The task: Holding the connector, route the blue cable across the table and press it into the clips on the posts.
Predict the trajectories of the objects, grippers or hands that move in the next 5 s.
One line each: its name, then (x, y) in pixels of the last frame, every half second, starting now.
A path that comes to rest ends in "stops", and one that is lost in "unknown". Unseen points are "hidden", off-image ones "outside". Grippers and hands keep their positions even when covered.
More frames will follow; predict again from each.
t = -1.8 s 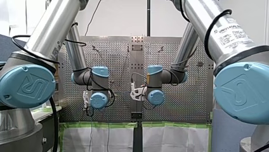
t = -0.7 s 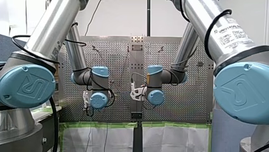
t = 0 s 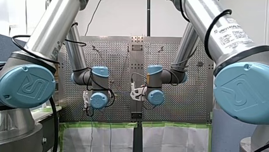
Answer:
blue cable with connector: (109, 120) (109, 120) (109, 120) (108, 120) (109, 120) (108, 120) (108, 121) (106, 122) (104, 122) (104, 119) (105, 112)
robot's left gripper: (110, 92) (110, 92) (110, 92) (110, 92) (110, 92) (110, 92) (110, 92) (108, 97) (107, 99) (107, 96) (105, 82)
robot's right gripper: (144, 91) (144, 91) (144, 91) (144, 91) (144, 91) (144, 91) (143, 100) (143, 100) (143, 100) (145, 97) (140, 79)

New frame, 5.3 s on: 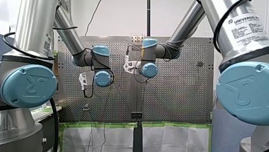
blue cable with connector: (105, 107) (99, 101) (93, 94) (88, 91) (88, 90) (87, 90) (87, 90) (85, 90) stops
robot's left gripper: (103, 74) (97, 67) (92, 57) (87, 50) (87, 49) (88, 46) (88, 47) (86, 47) (83, 46) (86, 51) (85, 54)
robot's right gripper: (136, 66) (127, 60) (121, 55) (119, 49) (119, 46) (118, 49) (117, 48) (115, 48) (114, 49) (117, 45) (117, 45)

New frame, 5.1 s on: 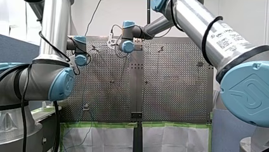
blue cable with connector: (84, 90) (85, 89) (88, 89) (90, 89) (90, 89) (91, 89) (91, 90) (90, 90) (90, 90) (90, 91) (88, 94)
robot's left gripper: (85, 54) (84, 52) (85, 55) (88, 51) (93, 49) (97, 47) (100, 50) (103, 50) (102, 51) (102, 51) (100, 58)
robot's right gripper: (117, 46) (117, 49) (117, 53) (117, 54) (118, 54) (118, 54) (119, 55) (120, 55) (119, 55) (119, 55) (120, 60)

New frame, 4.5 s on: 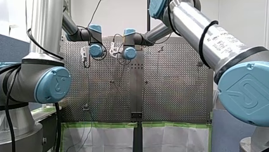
blue cable with connector: (90, 91) (88, 94) (88, 97) (87, 99) (90, 98) (93, 95) (95, 93) (97, 90) stops
robot's left gripper: (102, 51) (100, 58) (99, 66) (99, 73) (101, 81) (103, 82) (104, 83) (103, 83) (103, 81) (101, 83) (102, 84)
robot's right gripper: (119, 55) (120, 60) (121, 66) (122, 73) (122, 77) (125, 79) (127, 79) (128, 77) (132, 78) (133, 78) (135, 79)

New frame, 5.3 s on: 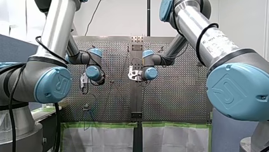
blue cable with connector: (98, 89) (98, 89) (100, 89) (99, 88) (100, 88) (100, 88) (100, 88) (100, 87) (100, 84) (100, 80) (101, 76)
robot's left gripper: (103, 80) (104, 80) (112, 77) (121, 80) (121, 79) (122, 81) (123, 83) (123, 83) (121, 75) (120, 65) (118, 52)
robot's right gripper: (136, 79) (136, 79) (137, 79) (138, 79) (138, 77) (138, 77) (139, 77) (139, 77) (139, 70) (139, 58) (143, 44)

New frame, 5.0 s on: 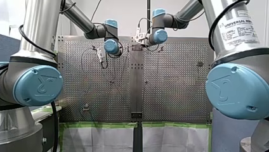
robot's left gripper: (118, 52) (121, 47) (121, 49) (120, 50) (119, 52) (119, 53) (120, 53) (124, 46) (131, 40) (132, 42) (133, 44)
robot's right gripper: (143, 44) (143, 40) (144, 47) (147, 46) (150, 48) (150, 48) (151, 48) (151, 45) (153, 47) (154, 49) (155, 50)

